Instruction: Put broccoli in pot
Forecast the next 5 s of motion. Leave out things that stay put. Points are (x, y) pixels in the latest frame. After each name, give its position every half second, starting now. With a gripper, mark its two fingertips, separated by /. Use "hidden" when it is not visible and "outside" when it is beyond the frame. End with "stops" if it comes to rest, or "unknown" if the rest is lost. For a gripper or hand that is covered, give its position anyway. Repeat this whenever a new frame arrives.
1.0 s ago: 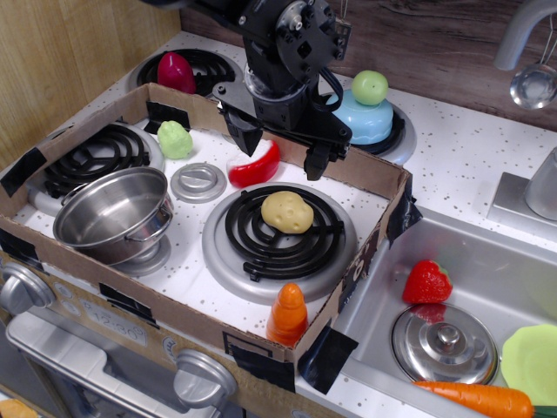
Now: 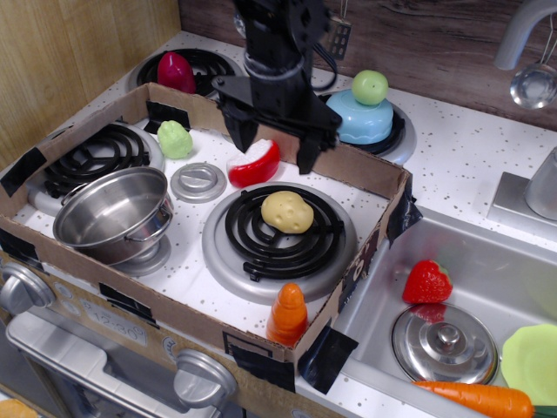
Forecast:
light green toy broccoli: (175, 140) (175, 140) (175, 140) (175, 140) (175, 140) (178, 142) (178, 145) (161, 123) (126, 109) (90, 128) (80, 165)
black robot gripper: (244, 152)/(305, 172) (202, 133)/(261, 153) (166, 136)/(223, 155) (160, 131)/(212, 148) (154, 125)/(201, 140) (161, 140)/(203, 154) (163, 147)/(200, 159) (144, 126)/(185, 139) (106, 112)/(152, 126) (68, 131)/(118, 146) (57, 168)/(111, 181)

